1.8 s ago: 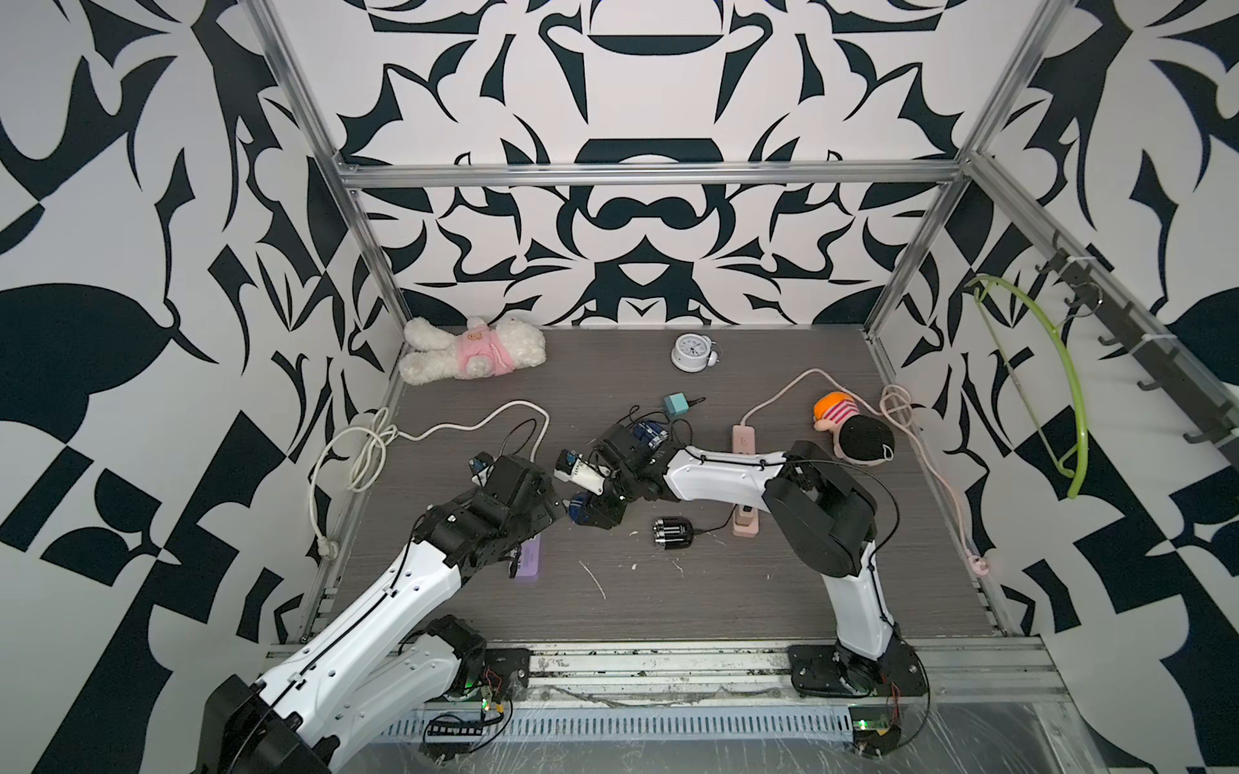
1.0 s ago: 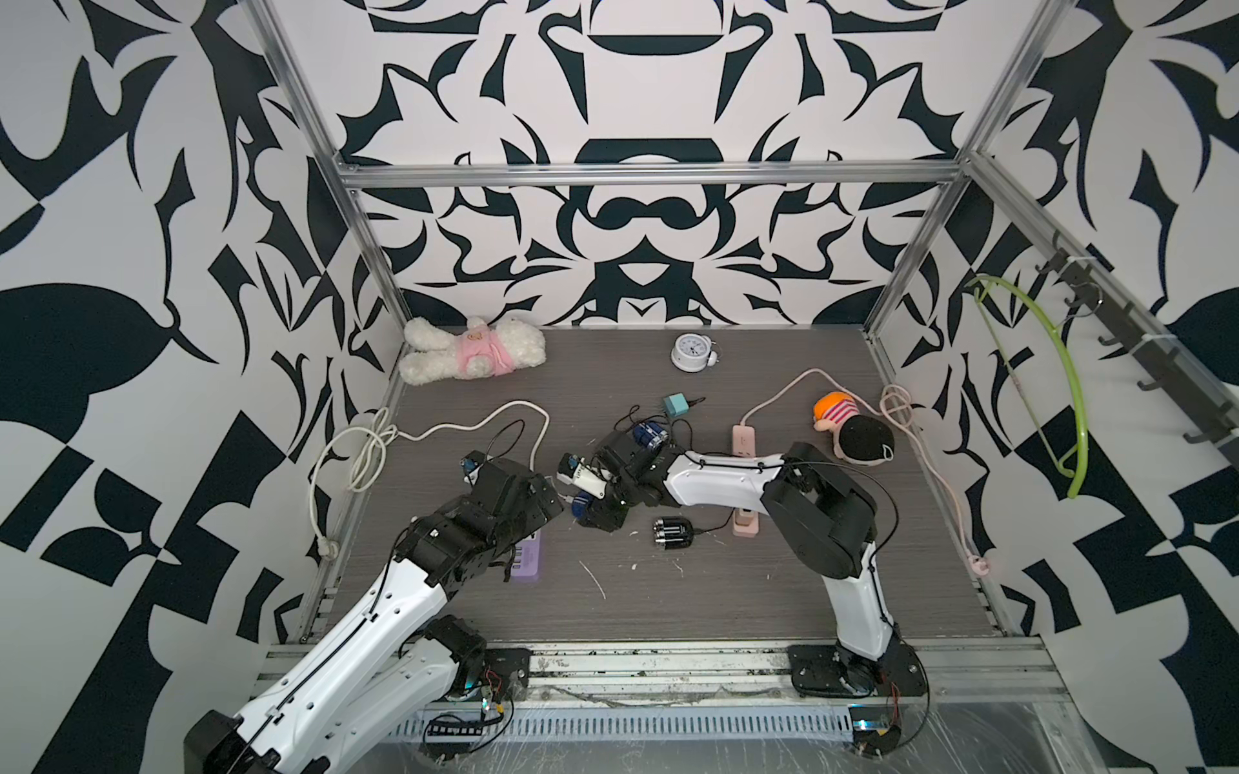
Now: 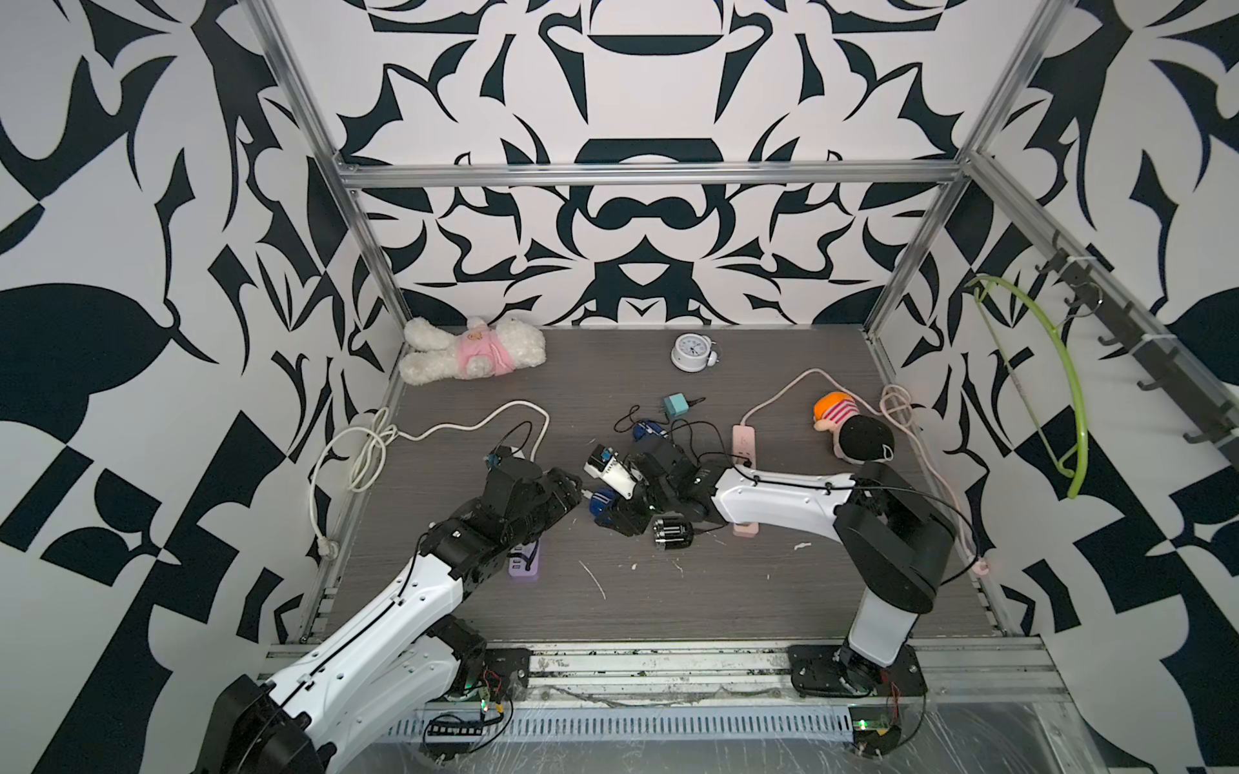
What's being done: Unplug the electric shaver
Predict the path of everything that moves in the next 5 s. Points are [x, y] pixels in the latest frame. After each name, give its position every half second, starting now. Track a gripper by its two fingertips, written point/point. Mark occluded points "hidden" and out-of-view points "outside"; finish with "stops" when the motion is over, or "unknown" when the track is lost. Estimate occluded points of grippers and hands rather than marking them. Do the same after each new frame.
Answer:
blue electric shaver: [606, 507] [608, 503] [607, 505] [606, 504] [606, 503] [606, 503] [625, 522] [619, 495] [608, 470] [609, 462] [611, 459]
robot's left gripper: [552, 505]/[580, 481] [559, 493]/[584, 471] [568, 486]/[589, 466] [583, 477]/[594, 466] [588, 470]/[589, 470] [585, 471]/[586, 470] [577, 479]/[578, 478] [582, 485]/[583, 485] [586, 483]/[587, 483] [584, 492]/[585, 492] [591, 495]/[593, 494]
robot's right gripper: [598, 520]/[612, 496] [600, 515]/[614, 492] [597, 521]/[611, 497] [597, 519]/[611, 495] [597, 518]/[611, 493] [598, 518]/[612, 493] [619, 542]/[633, 518] [606, 498]/[624, 478] [596, 476]/[614, 459] [600, 466]/[619, 450] [599, 465]/[620, 449]

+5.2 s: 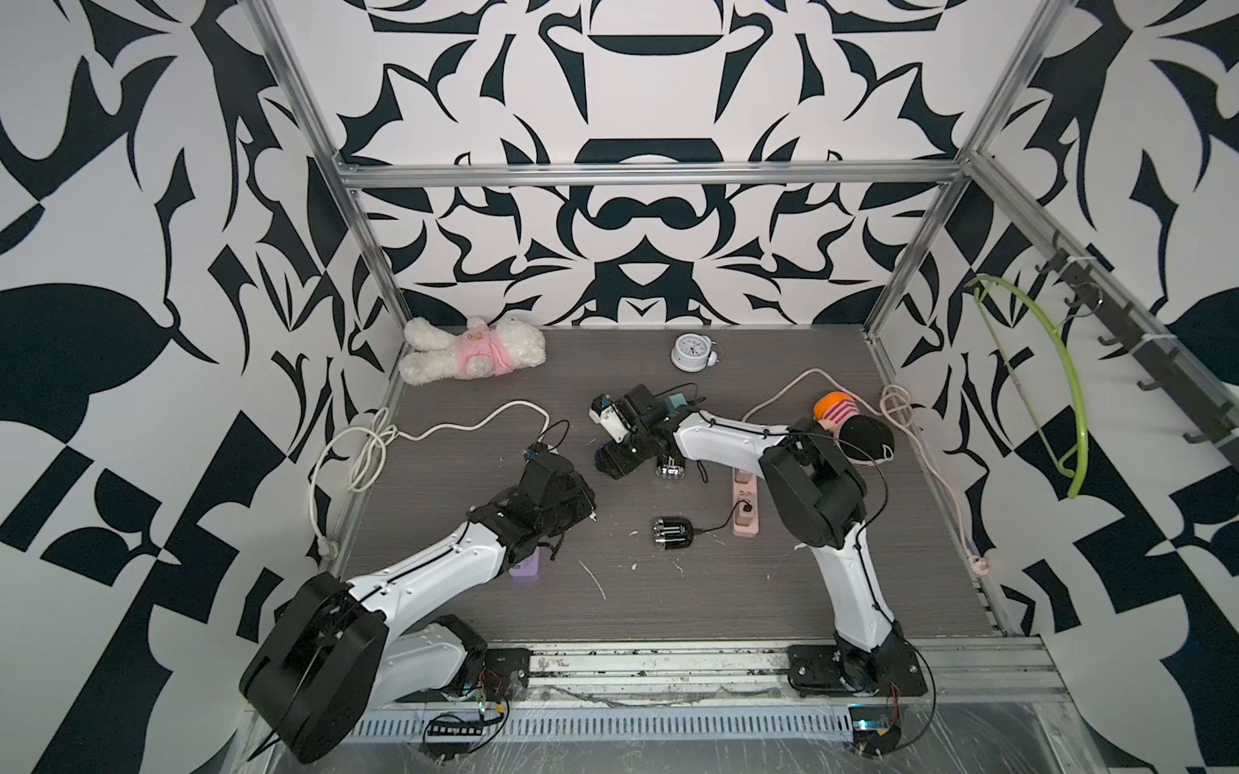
robot's left gripper: [592, 495]/[593, 494] [584, 500]/[602, 490] [574, 505]/[609, 488] [537, 519]/[580, 495] [517, 514]/[532, 501] [523, 529]/[524, 529] stops
robot's right gripper: [599, 465]/[620, 449] [598, 458]/[620, 440] [606, 445]/[629, 426] [616, 459]/[638, 438] [588, 481]/[604, 454] [550, 478]/[563, 449] [539, 496]/[548, 467] [529, 507]/[538, 477] [531, 512]/[540, 483] [532, 501]/[537, 484] [530, 490]/[535, 471]

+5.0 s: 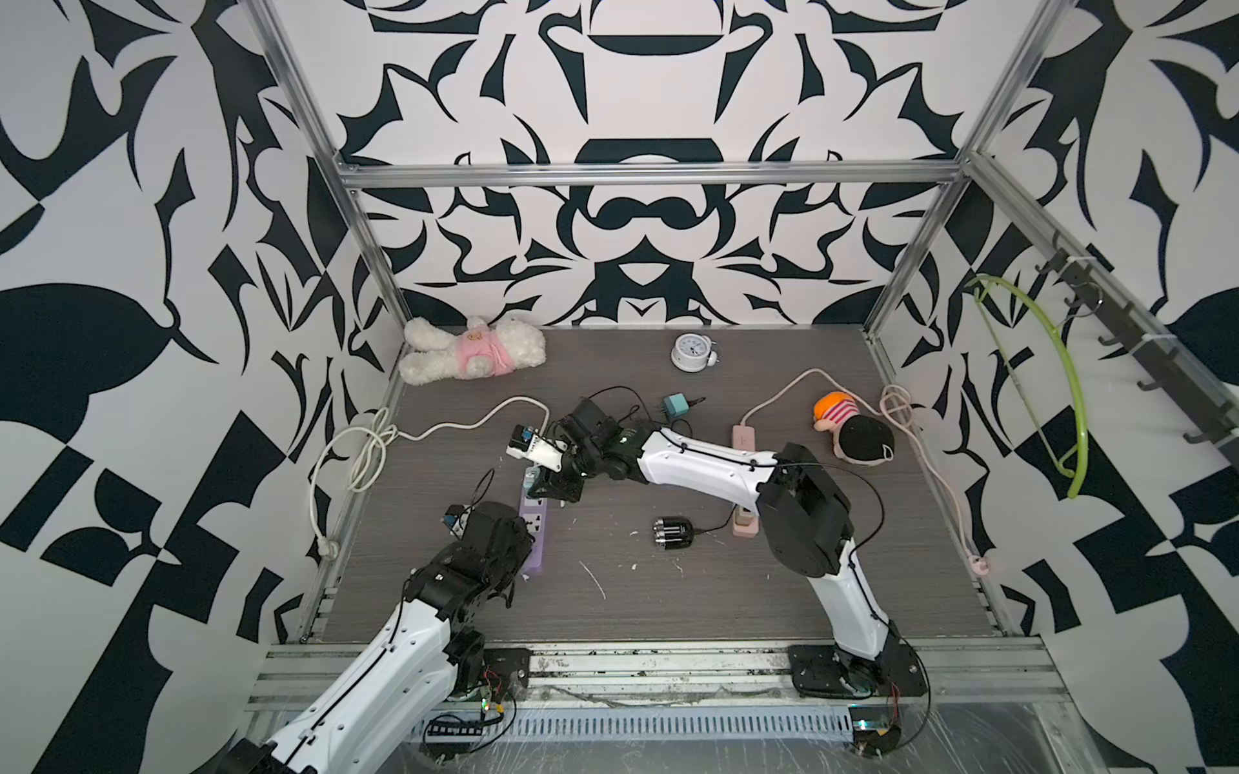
teal charger with white cable: [534, 482] [557, 450] [570, 430] [578, 417] [583, 409] [587, 409] [595, 413] stops
robot's left gripper: [523, 539]/[523, 538] [523, 538]/[523, 538] [528, 535]/[528, 535] [528, 535]/[528, 535] [528, 538]/[528, 538] [528, 538]/[528, 538] [528, 538]/[528, 538] [528, 538]/[528, 537] [528, 537]/[531, 534] [527, 525]/[545, 508] [591, 479]/[628, 473]
robot's right gripper: [531, 492]/[536, 474] [553, 457]/[562, 443] [573, 434]/[583, 425] [571, 406]/[583, 401] [577, 407]/[588, 404] [584, 410]/[596, 409] [592, 412]/[603, 413] [592, 416]/[609, 419] [594, 419]/[616, 421] [605, 393]/[628, 391] [673, 428]/[700, 424]

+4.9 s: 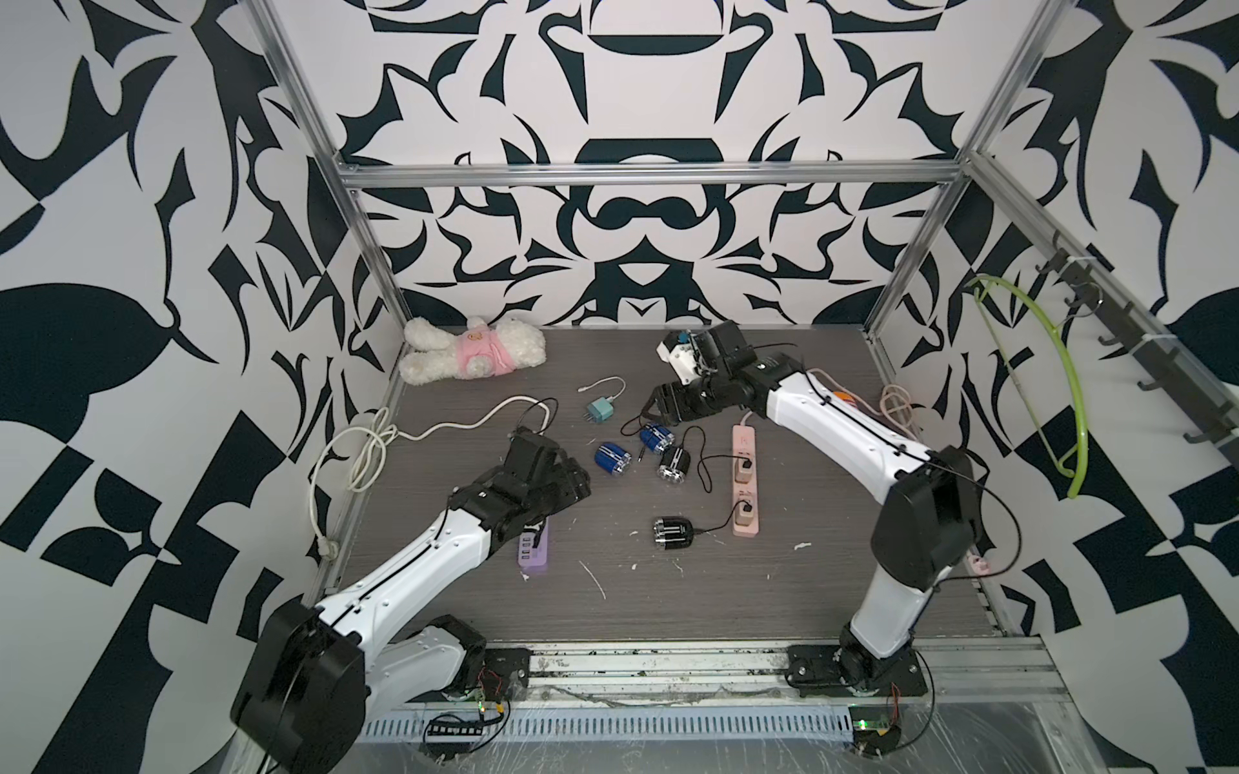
robot's left gripper: [554, 495]/[588, 477] [644, 477]/[680, 495] [657, 499]/[685, 536] [667, 507]/[690, 549] [668, 512]/[688, 555] [667, 521]/[682, 552] [670, 522]/[685, 549] stops
robot's right gripper: [646, 411]/[672, 406] [725, 434]/[758, 432] [744, 465]/[779, 463] [739, 480]/[773, 476] [742, 480]/[775, 475] [744, 479]/[777, 473] [739, 486]/[763, 483] [723, 510]/[735, 513] [716, 531]/[725, 537] [709, 520]/[718, 530] [706, 510]/[714, 520]

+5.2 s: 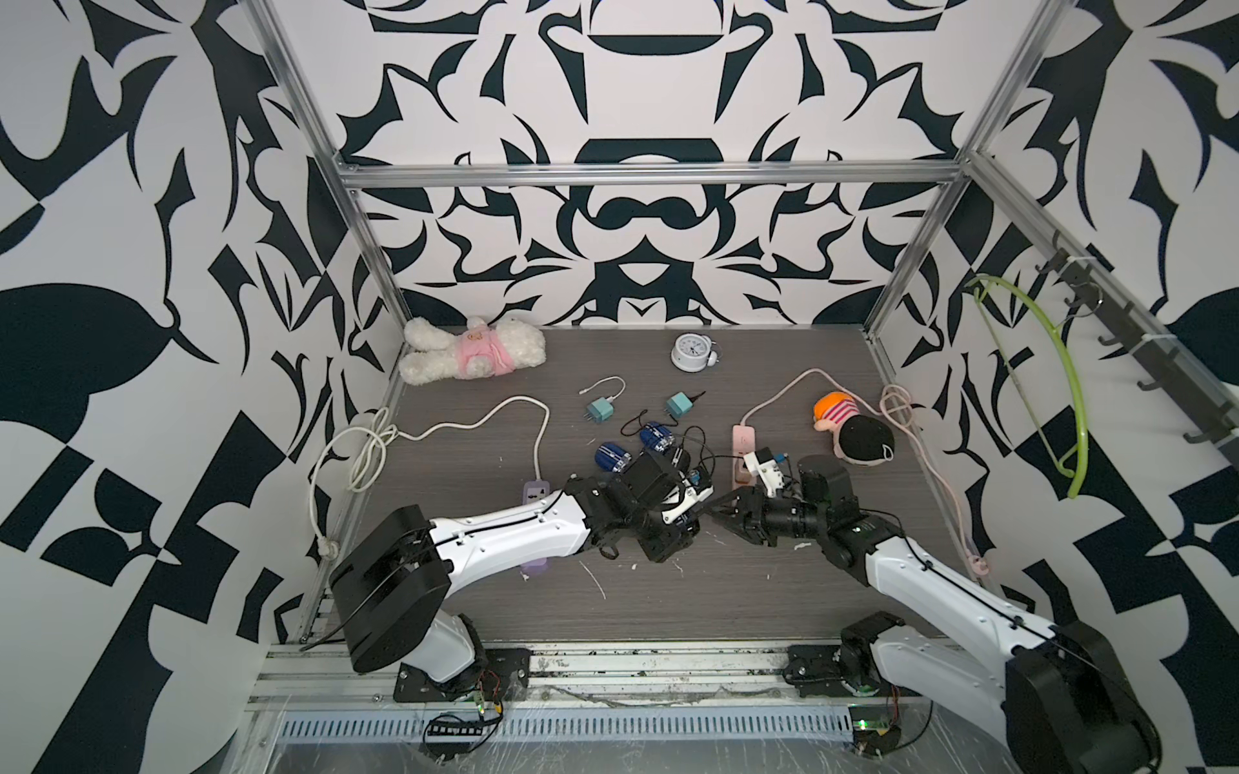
black electric shaver: [679, 526] [681, 526] [681, 526] [678, 529] [673, 532] [656, 530] [624, 520] [615, 517] stops
robot's left gripper: [672, 516]/[690, 543] [674, 517]/[691, 544] [673, 516]/[690, 543] [671, 517]/[689, 543] [670, 519]/[688, 545] [644, 511]/[666, 532] [609, 510]/[634, 523] [597, 506]/[627, 517] [592, 508]/[629, 520] [601, 487]/[644, 498] [604, 489]/[647, 499]
robot's right gripper: [705, 508]/[713, 518] [704, 500]/[708, 507] [706, 504]/[707, 506] [706, 503]/[707, 504] [711, 492]/[712, 493] [715, 491]/[716, 492] [725, 514]/[726, 514] [733, 523]/[735, 524] [743, 531]/[745, 532] [743, 519]/[763, 522] [744, 493]/[768, 495]

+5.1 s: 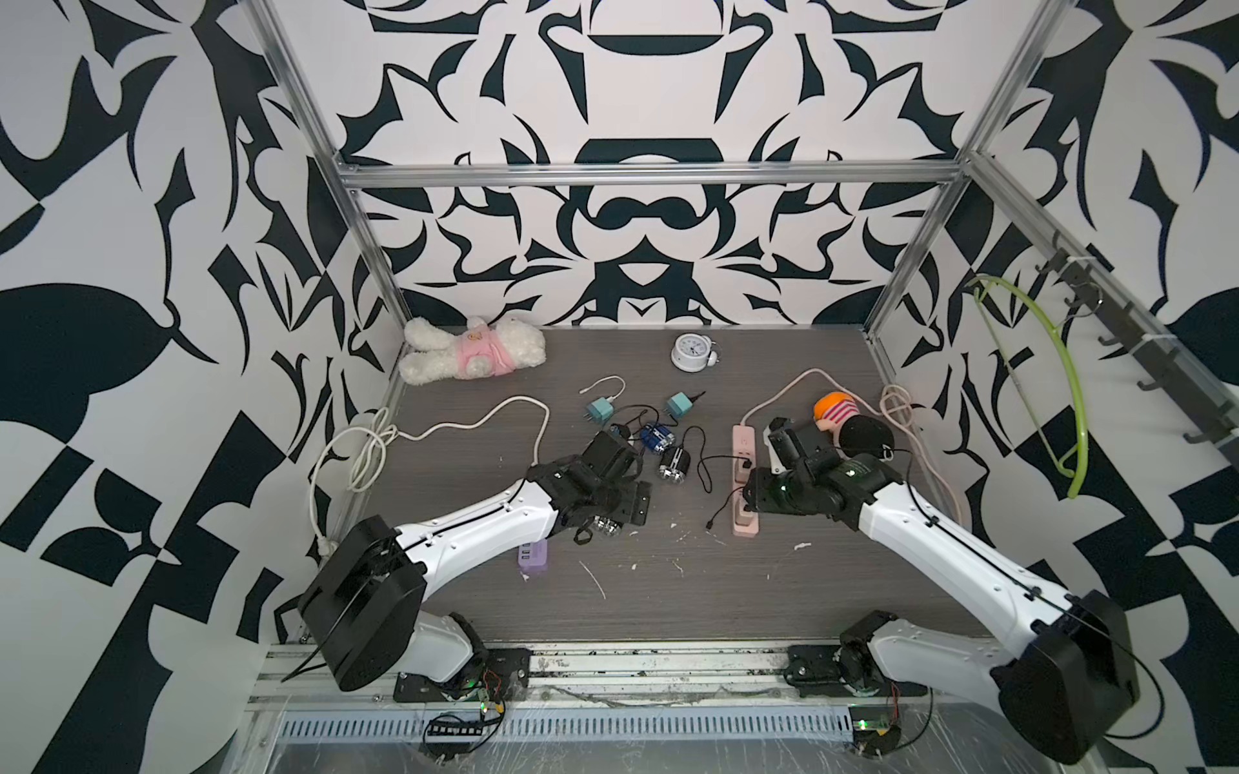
robot's left gripper: [604, 489]/[647, 499] [604, 492]/[647, 502] [606, 491]/[649, 502] [620, 487]/[662, 495] [663, 496]/[701, 500] [691, 499]/[725, 500] [710, 497]/[737, 496] [716, 491]/[734, 487] stops
robot's right gripper: [744, 493]/[768, 495] [731, 504]/[757, 504] [737, 506]/[762, 505] [739, 508]/[751, 508] [748, 520]/[761, 520] [740, 518]/[753, 519] [739, 515]/[751, 515] stops

